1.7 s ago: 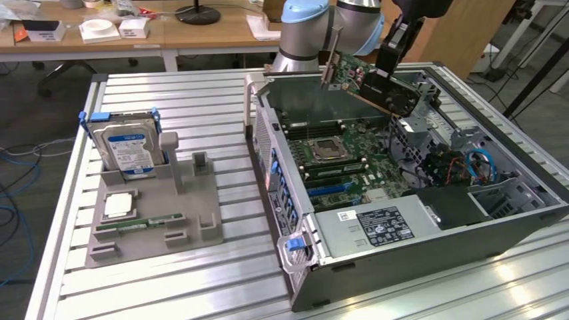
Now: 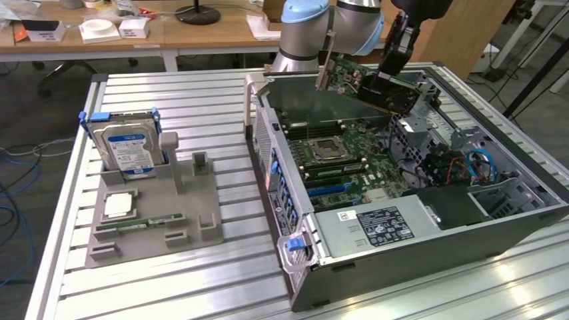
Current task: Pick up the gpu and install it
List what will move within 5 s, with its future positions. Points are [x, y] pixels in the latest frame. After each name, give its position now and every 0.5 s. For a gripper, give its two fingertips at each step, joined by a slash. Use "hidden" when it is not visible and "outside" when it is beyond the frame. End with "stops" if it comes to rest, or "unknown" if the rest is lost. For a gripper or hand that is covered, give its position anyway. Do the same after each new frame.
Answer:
graphics card: [368, 85] [367, 86] [367, 87] [366, 89] [366, 90] [365, 90] [365, 91] [365, 91] [364, 93] [363, 98] [362, 103]
gripper: [378, 82]/[377, 88] [377, 83]/[377, 88] [376, 83]/[377, 89] [375, 84]/[377, 90] [374, 85]/[377, 91] [373, 86]/[377, 92] [373, 86]/[377, 92] [372, 87]/[377, 93] [372, 87]/[377, 93] [373, 92]/[378, 99] [372, 96]/[377, 102]

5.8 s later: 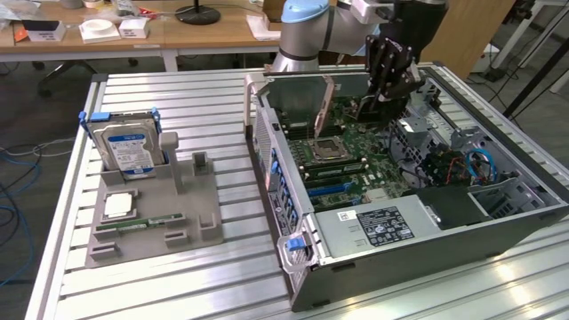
graphics card: [361, 110] [359, 115] [357, 119] [355, 124] [354, 129] [353, 134] [353, 140] [351, 145] [350, 149] [348, 154] [346, 158]
gripper: [370, 103]/[374, 109] [368, 107]/[372, 113] [366, 111]/[370, 118] [364, 117]/[368, 123] [363, 122]/[367, 128] [362, 127]/[366, 133] [362, 133]/[366, 139] [362, 139]/[366, 146] [359, 144]/[363, 151] [357, 148]/[361, 155] [354, 153]/[358, 160]

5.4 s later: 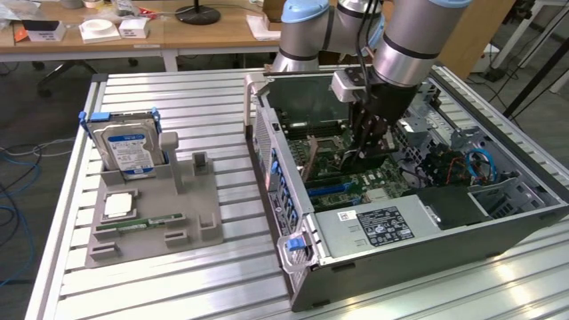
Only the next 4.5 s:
graphics card: [345, 162] [344, 164] [342, 166] [341, 168] [338, 169] [334, 171] [331, 172] [329, 173] stops
gripper: [353, 155]/[357, 162] [353, 156]/[357, 162] [352, 158]/[356, 165] [348, 162]/[352, 169] [345, 165]/[349, 172] [341, 167]/[345, 174] [338, 168]/[342, 175] [336, 170]/[339, 177] stops

